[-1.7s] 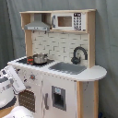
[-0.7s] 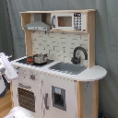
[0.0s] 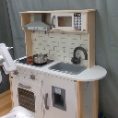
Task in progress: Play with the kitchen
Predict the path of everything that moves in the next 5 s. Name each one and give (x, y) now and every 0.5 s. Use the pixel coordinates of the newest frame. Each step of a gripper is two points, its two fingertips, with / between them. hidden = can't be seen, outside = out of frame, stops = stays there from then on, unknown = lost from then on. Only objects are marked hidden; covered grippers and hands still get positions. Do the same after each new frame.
gripper: (13, 49)/(19, 60) (16, 46)/(20, 56) (19, 43)/(22, 54) (22, 42)/(23, 53) (24, 43)/(24, 54) (25, 44)/(24, 55) (27, 44)/(24, 54) (29, 45)/(25, 54) (31, 47)/(25, 55) (33, 49)/(26, 56) (36, 51)/(28, 57)

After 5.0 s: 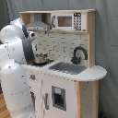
gripper: (36, 51)/(28, 57) (37, 54)/(30, 59) (39, 55)/(33, 61) (39, 56)/(33, 61) (38, 56)/(33, 61) (38, 55)/(33, 61) (39, 56)/(34, 61) (39, 57)/(35, 62) (40, 57)/(35, 62) (40, 56)/(35, 60) (40, 56)/(34, 59)

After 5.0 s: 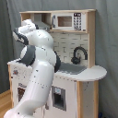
gripper: (40, 56)/(34, 59) (37, 58)/(37, 58) (38, 61)/(38, 61) (39, 58)/(39, 58) (38, 58)/(38, 58) (40, 59)/(40, 59) (41, 60)/(41, 60) (42, 60)/(42, 60) (44, 60)/(44, 60) (46, 61)/(46, 61) (48, 62)/(48, 62)

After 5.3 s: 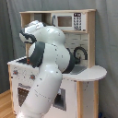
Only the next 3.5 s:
gripper: (50, 63)/(50, 63) (54, 64)/(54, 64) (59, 66)/(59, 66) (62, 69)/(62, 69) (61, 70)/(61, 70) (64, 68)/(59, 72) (65, 65)/(60, 70) (57, 59)/(52, 65)

